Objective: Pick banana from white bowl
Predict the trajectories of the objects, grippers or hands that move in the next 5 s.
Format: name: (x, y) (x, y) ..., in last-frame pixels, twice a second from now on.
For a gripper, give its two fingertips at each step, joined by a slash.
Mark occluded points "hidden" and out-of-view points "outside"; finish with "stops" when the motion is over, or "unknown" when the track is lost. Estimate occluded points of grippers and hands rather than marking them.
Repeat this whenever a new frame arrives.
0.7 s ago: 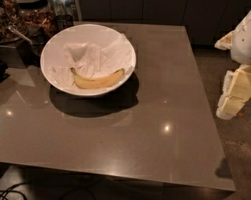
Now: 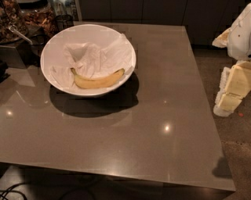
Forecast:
robot gripper: (221, 113)/(215, 43) (204, 104)/(195, 39) (192, 100)/(177, 38) (175, 98)/(158, 38) (138, 86)/(129, 34) (114, 76)/(111, 33) (103, 76)/(103, 37) (99, 79)/(99, 44) (95, 83)/(96, 50) (95, 87)/(96, 58) (96, 88)/(97, 66)

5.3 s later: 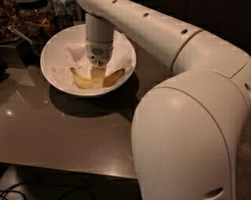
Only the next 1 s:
robot gripper: (97, 88)/(98, 71) (96, 86)/(97, 75) (100, 87)/(100, 76)

